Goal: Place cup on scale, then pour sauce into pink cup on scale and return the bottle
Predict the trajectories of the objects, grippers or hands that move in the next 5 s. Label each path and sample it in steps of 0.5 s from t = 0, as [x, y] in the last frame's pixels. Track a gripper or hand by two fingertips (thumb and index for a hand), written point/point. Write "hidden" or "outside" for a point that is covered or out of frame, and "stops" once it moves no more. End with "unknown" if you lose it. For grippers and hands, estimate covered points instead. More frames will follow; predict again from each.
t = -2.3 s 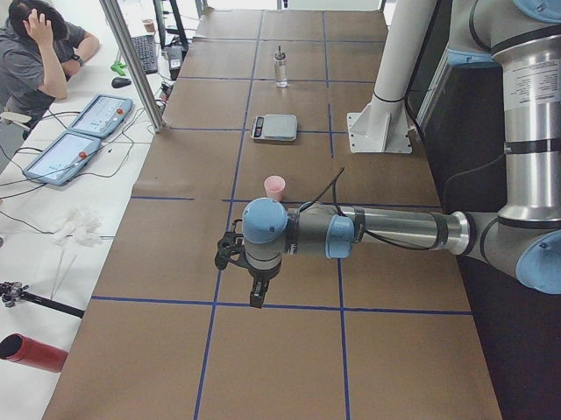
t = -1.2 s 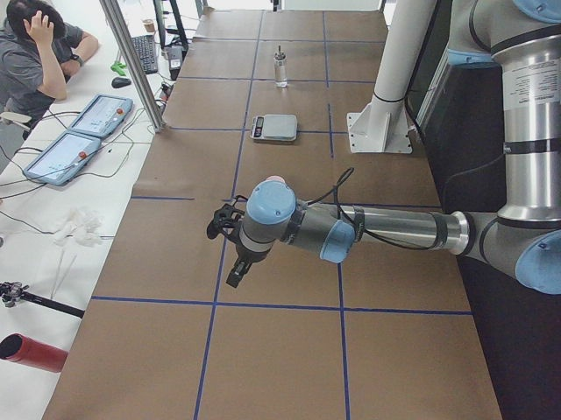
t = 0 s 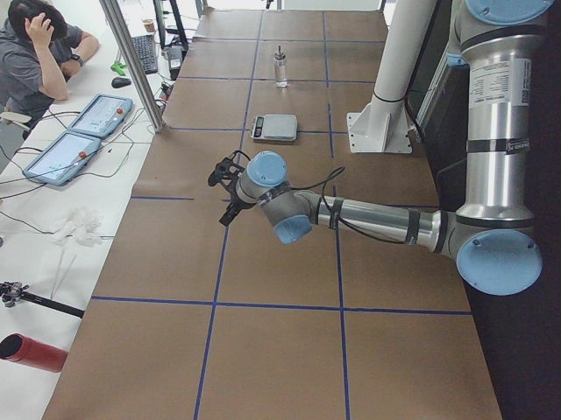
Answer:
pink cup: hidden hidden [274, 188] [273, 181] [273, 174] [272, 166] [273, 144] [275, 122] [276, 114] stops
human hand on the left: [26, 20]/[41, 13] [26, 20]/[41, 13] [27, 20]/[40, 13] [31, 21]/[42, 15] [35, 21]/[43, 17] [39, 22]/[45, 20] [42, 25]/[51, 24] [46, 27]/[56, 29] [48, 29]/[60, 33] [50, 29]/[63, 34] [50, 30]/[64, 35]
robot's left gripper: [226, 220]/[242, 198] [248, 200]/[255, 180] [264, 194]/[267, 182] [271, 195]/[273, 184] [272, 191]/[272, 190] [271, 170]/[271, 169] [275, 124]/[275, 124] [276, 115]/[276, 115] [274, 119]/[274, 117] [274, 119]/[274, 108] [266, 127]/[273, 111]

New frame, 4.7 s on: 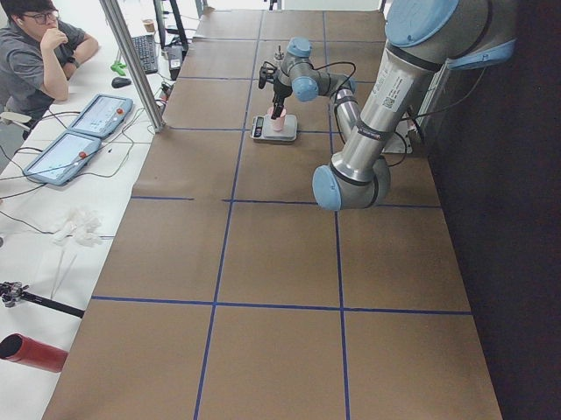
robot's left gripper: [273, 118]/[274, 105] [257, 137]/[267, 123] [208, 199]/[229, 184] [195, 298]/[217, 272] [209, 317]/[228, 287] [208, 315]/[227, 285] [209, 315]/[228, 285] stops
robot's right gripper: [271, 12]/[266, 4] [269, 16]/[265, 10] [269, 26]/[267, 22] [281, 29]/[279, 24] [292, 39]/[291, 32] [297, 56]/[296, 49] [292, 71]/[291, 62] [286, 82]/[286, 72] [283, 82]/[283, 72] [279, 79]/[280, 69] [277, 76]/[277, 69]

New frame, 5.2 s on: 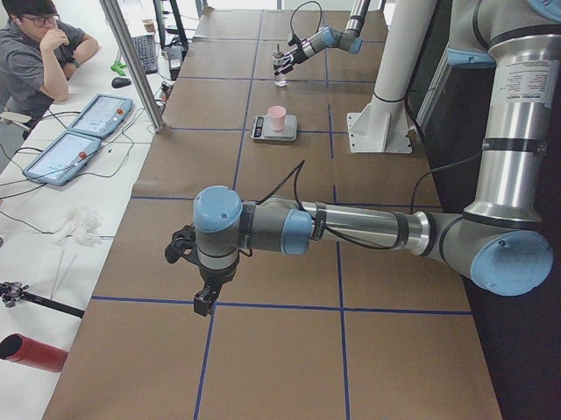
clear glass sauce bottle: [280, 68] [277, 66] [275, 66] [272, 68] [270, 71] [269, 74] [269, 76] [268, 79] stops
human hand on the left: [51, 31]/[66, 37] [51, 31]/[66, 37] [51, 30]/[66, 37] [51, 30]/[65, 36] [51, 30]/[65, 36] [50, 30]/[64, 36] [50, 30]/[64, 36] [30, 27]/[40, 21] outside outside outside
robot's left gripper: [209, 310]/[228, 280] [209, 310]/[228, 280] [209, 311]/[228, 281] [223, 313]/[240, 282] [229, 312]/[245, 281] stops
robot's right gripper: [275, 75]/[276, 69] [275, 73]/[274, 66] [271, 74]/[269, 67] [267, 78]/[265, 69] [266, 82]/[263, 72] [265, 85]/[262, 72] [265, 85]/[263, 72] [265, 87]/[262, 74] [264, 90]/[260, 77] stops

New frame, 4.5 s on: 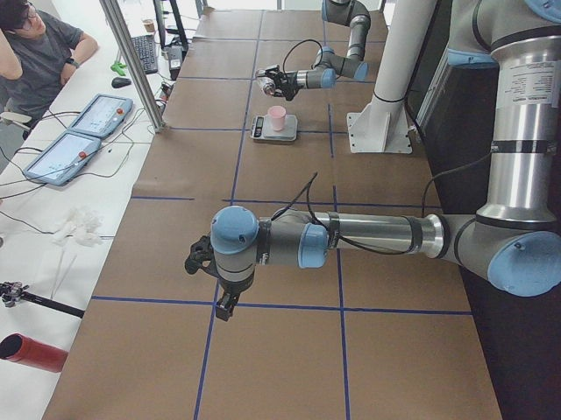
clear glass sauce bottle: [266, 83] [266, 82] [266, 82] [266, 81] [266, 81] [266, 81] [266, 81] [267, 80] [268, 79] [271, 74] [274, 70]
human hand on the left: outside outside outside [10, 24]/[16, 17] [21, 29]/[30, 20] [32, 34]/[45, 23] stops
robot's right gripper: [262, 90]/[259, 77] [261, 88]/[258, 77] [262, 86]/[258, 76] [262, 86]/[258, 76] [262, 86]/[258, 76] [262, 86]/[258, 76] [261, 86]/[258, 75] [262, 90]/[258, 77] [266, 89]/[262, 75] [267, 84]/[264, 74] [270, 78]/[270, 70]

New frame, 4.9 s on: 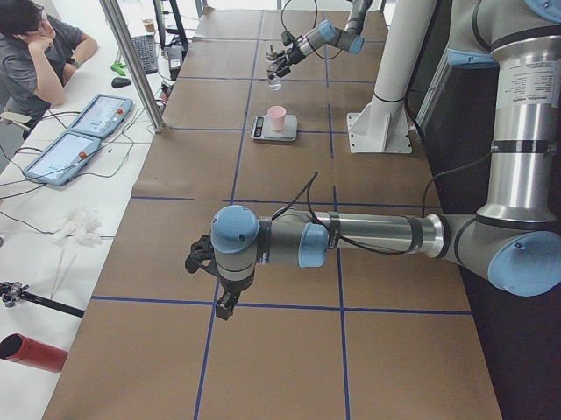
robot's right gripper: [270, 79]/[269, 71] [272, 72]/[272, 64] [272, 69]/[273, 62] [274, 73]/[275, 67] [275, 75]/[276, 68] [276, 75]/[277, 68] [276, 75]/[277, 68] [276, 75]/[277, 68] [277, 76]/[278, 66] stops

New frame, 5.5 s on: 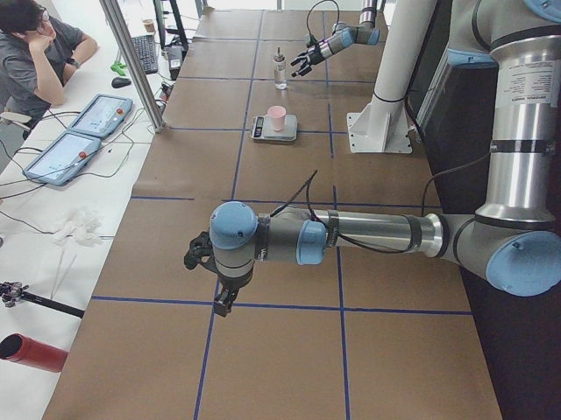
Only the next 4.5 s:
human hand on the left: [33, 34]/[46, 22] [31, 34]/[44, 24] [29, 35]/[41, 25] [29, 34]/[42, 30] [31, 33]/[46, 34] stops
human hand on the right: [63, 73]/[65, 82] [55, 48]/[56, 50] [47, 24]/[46, 19] [45, 15]/[42, 6] [46, 18]/[42, 8] stops
robot's right gripper: [291, 77]/[291, 66] [298, 75]/[296, 64] [293, 68]/[291, 57] [284, 58]/[282, 46] [281, 37]/[276, 27] [276, 8]/[271, 1] [283, 5]/outside [289, 10]/[287, 1] stops

